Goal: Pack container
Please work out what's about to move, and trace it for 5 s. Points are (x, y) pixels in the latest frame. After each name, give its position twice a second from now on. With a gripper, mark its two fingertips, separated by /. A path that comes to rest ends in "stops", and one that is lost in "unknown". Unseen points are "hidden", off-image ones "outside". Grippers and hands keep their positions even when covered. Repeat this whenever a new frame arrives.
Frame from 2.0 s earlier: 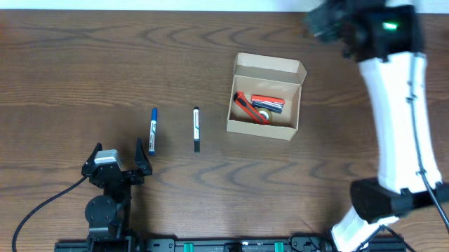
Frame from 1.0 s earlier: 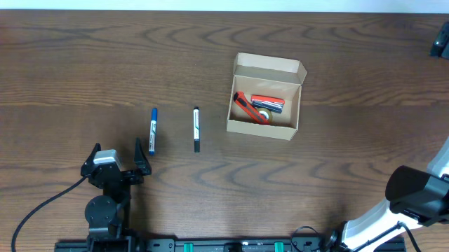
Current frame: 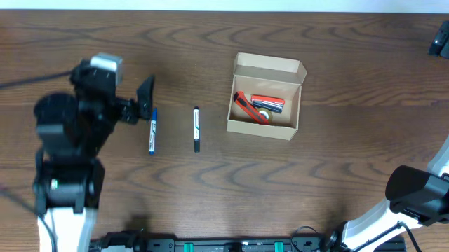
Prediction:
blue-capped marker: (153, 132) (153, 132) (153, 132) (153, 132) (153, 132) (153, 132) (164, 118) (190, 84) (216, 51) (235, 55) (252, 75)
robot's left gripper: (105, 64)/(149, 76) (129, 85)/(164, 87) (131, 107)/(165, 108) (129, 121)/(160, 120) (131, 124)/(162, 122) (135, 133)/(164, 131) (144, 133)/(156, 132) (154, 133)/(155, 132) (207, 47)/(208, 47) (237, 47)/(238, 48) (247, 74)/(248, 74)

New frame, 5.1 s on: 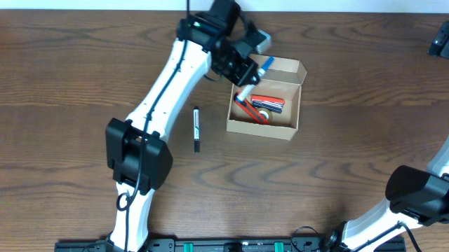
blue-capped marker: (255, 79) (256, 94) (261, 102) (267, 107) (268, 113) (267, 107) stops
robot's left gripper: (254, 78)/(255, 79) (265, 95)/(265, 96) (258, 101)/(259, 101) (267, 107)/(267, 107) (266, 108)/(270, 112) (260, 94)/(271, 103) (199, 38)/(214, 44) (180, 40)/(194, 42) (155, 80)/(173, 81) (181, 114)/(199, 114) (180, 137)/(199, 137)

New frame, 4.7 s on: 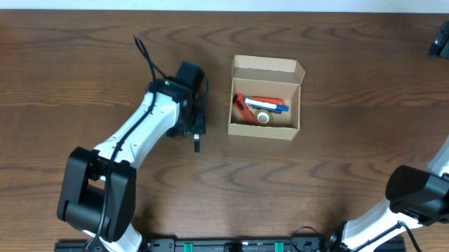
black-capped marker: (196, 130) (196, 130) (196, 130) (197, 130) (203, 103) (229, 72) (257, 81) (274, 105) (268, 106) (262, 106) (262, 109)
robot's left gripper: (183, 127)/(200, 127) (178, 135)/(200, 134) (183, 132)/(205, 132) (198, 132)/(199, 132) (195, 130)/(196, 130) (218, 54)/(219, 54) (271, 82)/(272, 83) (273, 105)/(274, 106) (266, 98)/(267, 99) (260, 107)/(261, 108) (259, 111)/(260, 111)

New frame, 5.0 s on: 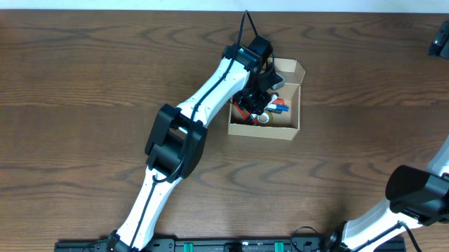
robot's left gripper: (259, 111)/(260, 111) (253, 104)/(266, 117) (260, 55)/(277, 71) (173, 6)/(205, 18) (107, 6)/(150, 11) (134, 34)/(169, 35) (181, 59)/(184, 58) (189, 51)/(189, 51) (215, 69)/(215, 69) (219, 68)/(220, 68) (225, 72)/(226, 71)
robot's right gripper: (442, 44)/outside (442, 44)/outside (442, 44)/outside (442, 44)/outside (431, 27)/outside (386, 37)/(415, 55) (356, 74)/(356, 74) (342, 69)/(342, 69) (322, 74)/(322, 74) (308, 80)/(308, 80) (298, 78)/(298, 78)

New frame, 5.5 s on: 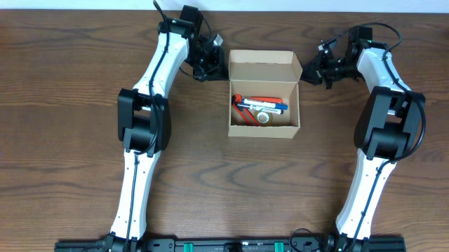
cardboard box with hinged lid: (265, 94) (265, 89) (266, 85) (269, 85) (268, 99) (266, 109) stops
robot's left gripper: (229, 78)/(230, 77) (230, 73)/(231, 72) (232, 63)/(233, 63) (240, 57)/(240, 57) (237, 64)/(237, 63) (240, 76)/(241, 76) (204, 60)/(204, 60) (173, 53)/(174, 53) (172, 52)/(173, 52) (172, 52)/(173, 52) (167, 50)/(168, 50)
robot's right gripper: (295, 75)/(295, 75) (295, 67)/(295, 67) (293, 58)/(293, 58) (291, 55)/(291, 55) (293, 63)/(293, 63) (286, 87)/(286, 87) (284, 98)/(284, 98) (269, 108)/(269, 108) (265, 120)/(265, 120) (267, 129)/(267, 129) (271, 105)/(271, 105)

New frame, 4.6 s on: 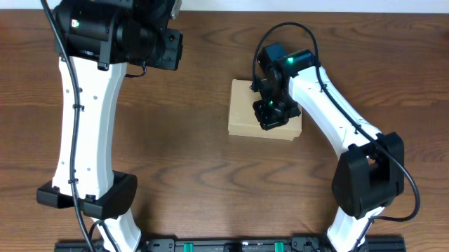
robot's left gripper: (172, 52)/(173, 52) (163, 49)/(164, 49) (135, 50)/(136, 50) (111, 148)/(112, 148) (121, 188)/(122, 188) (136, 154)/(146, 154) (120, 153)/(158, 150) stops
robot's right gripper: (266, 129)/(266, 129) (278, 89)/(279, 88) (351, 64)/(354, 64) (366, 144)/(373, 144) (351, 167)/(361, 169) (328, 145)/(368, 154) (326, 145)/(366, 154) (326, 145)/(366, 154) (334, 147)/(375, 157) (331, 128)/(369, 137) (323, 139)/(362, 139)

